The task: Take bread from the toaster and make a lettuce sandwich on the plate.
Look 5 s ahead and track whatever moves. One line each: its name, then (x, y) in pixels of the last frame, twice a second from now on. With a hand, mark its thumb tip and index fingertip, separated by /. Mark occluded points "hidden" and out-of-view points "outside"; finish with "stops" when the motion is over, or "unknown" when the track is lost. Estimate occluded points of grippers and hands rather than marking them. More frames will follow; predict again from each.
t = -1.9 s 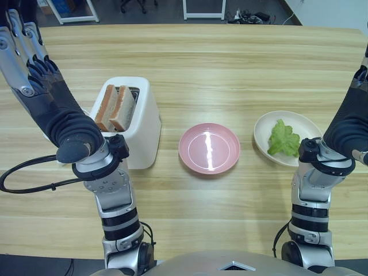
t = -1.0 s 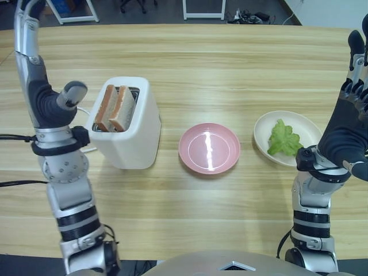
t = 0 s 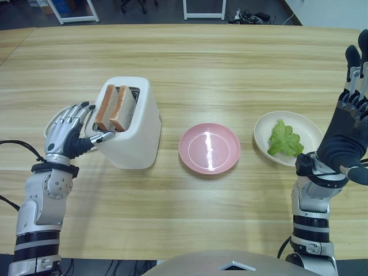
bread slice: (109, 112) (110, 110) (110, 108) (104, 98) (100, 81) (135, 62) (179, 84) (213, 140) (210, 151) stops
left robot hand: (113, 134)/(94, 107) (111, 127)/(98, 108) (108, 117)/(100, 105) (97, 99)/(88, 90) (86, 76)/(75, 68) (115, 47)/(105, 36) (162, 66)/(153, 55) (205, 126)/(199, 114) (206, 137)/(198, 112) (169, 132)/(131, 50) (141, 127)/(83, 0)
right robot hand: (365, 177)/(367, 46) (366, 176)/(367, 48) (366, 176)/(367, 49) (366, 178)/(367, 51) (366, 178)/(367, 51) (365, 176)/(367, 53) (363, 173)/(367, 53) (361, 171)/(367, 51) (359, 172)/(367, 52) (318, 152)/(327, 78) (286, 143)/(292, 106)

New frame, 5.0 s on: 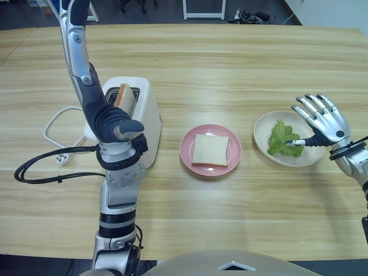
green lettuce leaf: (284, 140) (284, 140) (283, 138) (284, 137) (286, 137) (285, 135) (284, 134) (283, 131) (284, 124) (263, 112) (227, 114)
left robot hand: (141, 127)/(83, 0) (143, 125)/(92, 0) (142, 122)/(93, 0) (143, 122)/(95, 0) (144, 122)/(96, 0) (144, 122)/(97, 0) (144, 122)/(98, 0) (144, 122)/(98, 0) (144, 121)/(98, 0) (147, 119)/(102, 0) (149, 118)/(107, 0)
right robot hand: (286, 143)/(292, 106) (285, 161)/(286, 127) (286, 162)/(286, 129) (285, 158)/(287, 127) (286, 154)/(288, 126) (291, 147)/(291, 131) (297, 141)/(295, 135) (300, 135)/(295, 130) (301, 125)/(299, 118) (281, 110)/(276, 98) (241, 108)/(236, 97)

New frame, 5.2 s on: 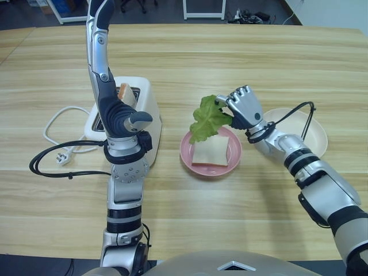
bread slice: (123, 110) (123, 110) (123, 110) (123, 110) (124, 110) (124, 109) (124, 103) (116, 93) (134, 94) (194, 110) (210, 138)
green lettuce leaf: (210, 118) (216, 138) (212, 148) (213, 150) stops
left robot hand: (150, 118)/(109, 0) (150, 118)/(108, 0) (141, 116)/(98, 0) (101, 101)/(51, 2) (109, 109)/(74, 45) (130, 123)/(114, 98) (124, 112)/(116, 96) (113, 94)/(105, 80) (128, 94)/(125, 79) (189, 118)/(196, 100) (204, 148)/(214, 137)
right robot hand: (222, 112)/(217, 102) (233, 136)/(228, 129) (231, 152)/(225, 120) (260, 146)/(264, 105) (271, 148)/(281, 104) (277, 152)/(292, 107) (277, 154)/(292, 110) (275, 156)/(289, 112) (272, 156)/(285, 111) (269, 152)/(280, 106) (245, 159)/(242, 114)

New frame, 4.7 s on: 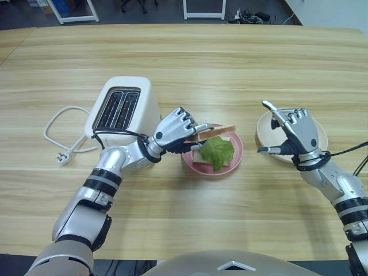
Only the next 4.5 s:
bread slice: (212, 151) (212, 151) (211, 151) (212, 151) (211, 151) (210, 151) (208, 155) (209, 158) (207, 155) (200, 140)
bread slice: (210, 134) (210, 140) (211, 142) (215, 146) (214, 147) (213, 148) (212, 151) (214, 155) (212, 151) (204, 136)
green lettuce leaf: (214, 151) (214, 151) (214, 152) (215, 152) (215, 152) (214, 152) (213, 156) (216, 160) (214, 157) (205, 141)
pink plate: (212, 150) (212, 150) (212, 150) (212, 150) (212, 150) (212, 150) (210, 154) (211, 158) (209, 154) (200, 139)
white toaster: (126, 122) (122, 116) stops
left robot hand: (201, 145)/(213, 127) (206, 150)/(215, 143) (208, 152)/(218, 146) (212, 155)/(223, 151) (211, 157)/(223, 152) (209, 163)/(223, 151) (194, 177)/(212, 135) (157, 177)/(160, 121) (176, 212)/(181, 206) (186, 173)/(189, 167)
right robot hand: (258, 150)/(263, 102) (236, 166)/(228, 121) (229, 167)/(219, 127) (228, 168)/(219, 132) (228, 170)/(216, 138) (227, 172)/(215, 142) (232, 172)/(220, 135) (260, 170)/(245, 128) (257, 200)/(252, 194) (229, 168)/(227, 162)

